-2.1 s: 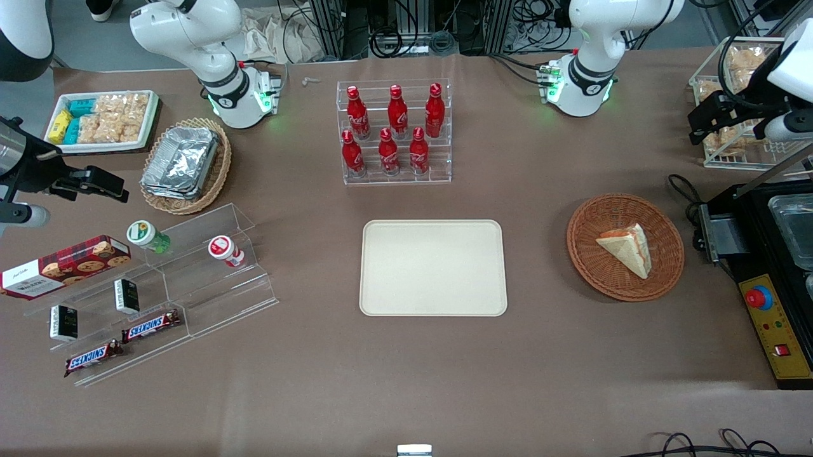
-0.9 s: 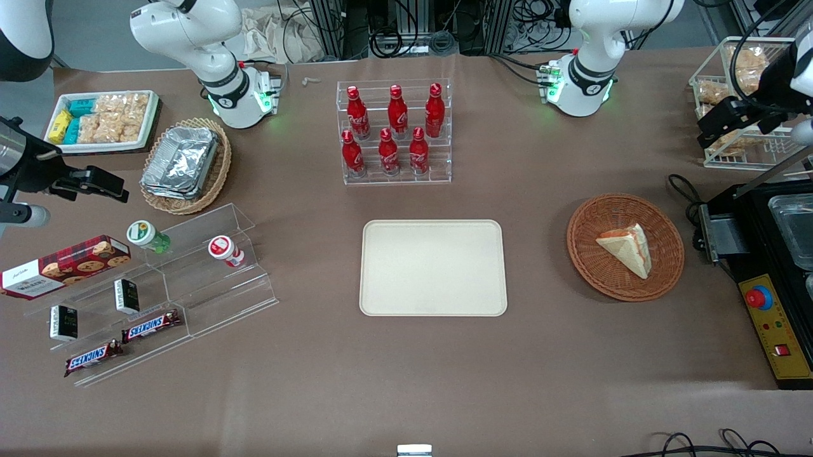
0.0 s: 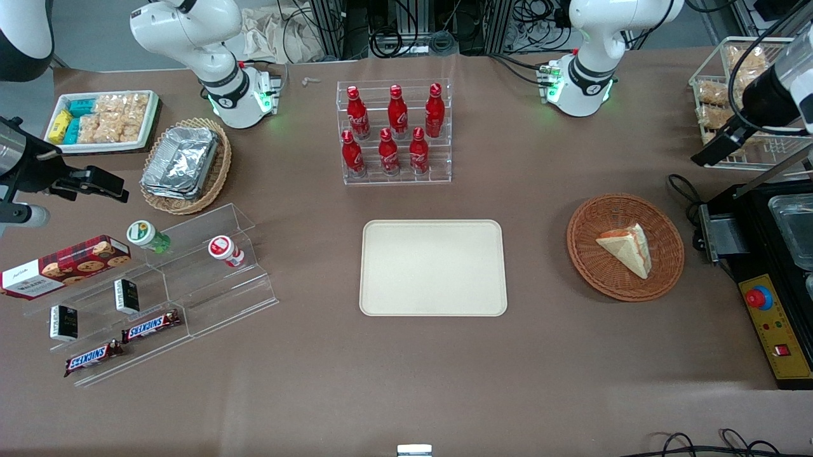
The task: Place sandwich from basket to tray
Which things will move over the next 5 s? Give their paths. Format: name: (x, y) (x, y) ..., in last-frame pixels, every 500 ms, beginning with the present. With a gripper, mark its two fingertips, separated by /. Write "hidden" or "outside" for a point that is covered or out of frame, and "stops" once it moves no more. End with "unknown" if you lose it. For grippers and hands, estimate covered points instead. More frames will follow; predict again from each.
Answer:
gripper: (700, 162)/(731, 128) (677, 199)/(699, 164) (667, 218)/(685, 184) (658, 232)/(676, 200) (650, 247)/(666, 216) (644, 246)/(661, 217) (637, 251)/(654, 222) (632, 250)/(650, 222) (630, 249)/(648, 221) (626, 248)/(644, 221) (629, 242)/(637, 230)

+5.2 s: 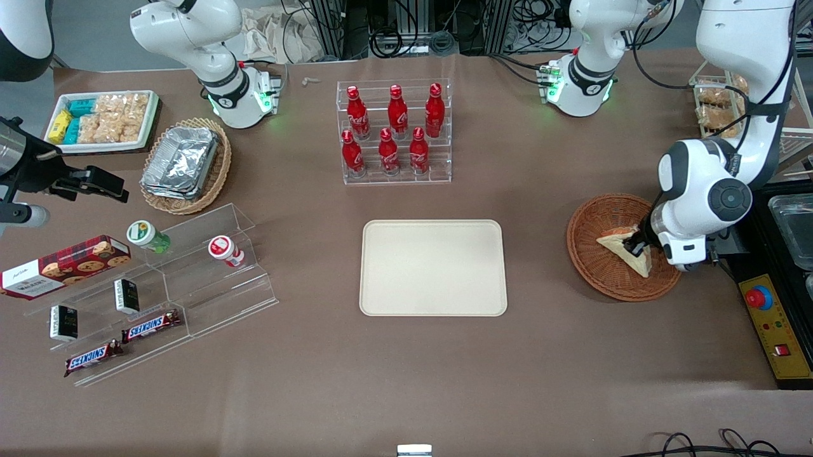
triangular sandwich: (628, 250) (640, 235) (652, 220) (620, 217) (582, 216) (536, 227) (507, 250) (499, 259) (492, 268) (483, 270) (480, 270)
gripper: (629, 243)/(636, 232) (630, 235)/(635, 229) (653, 211)/(660, 206) (633, 201)/(641, 197) (585, 199)/(594, 197) (541, 204)/(551, 204) (511, 229)/(519, 229) (495, 242)/(503, 241) (491, 258)/(498, 257) (482, 258)/(489, 257) (477, 260)/(497, 257)

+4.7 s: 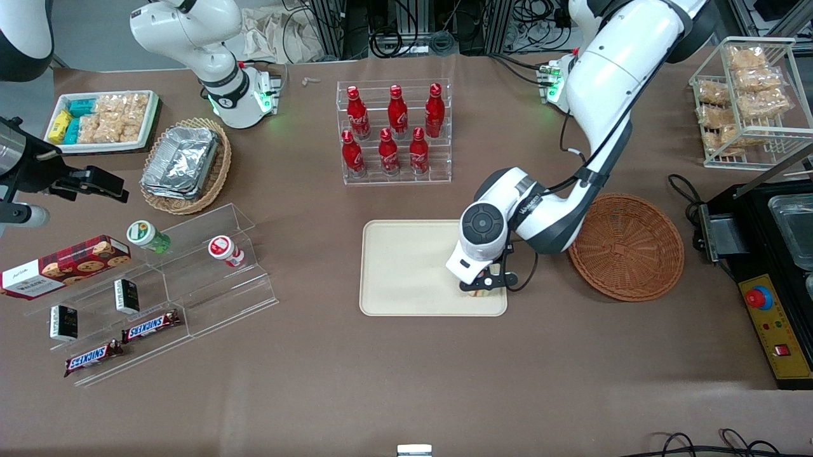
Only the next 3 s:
gripper: (480, 258)/(489, 257) (471, 262)/(502, 257) (478, 260)/(515, 254) (502, 249)/(545, 244) (575, 217)/(624, 219) (681, 188)/(737, 194) (708, 169)/(766, 175)

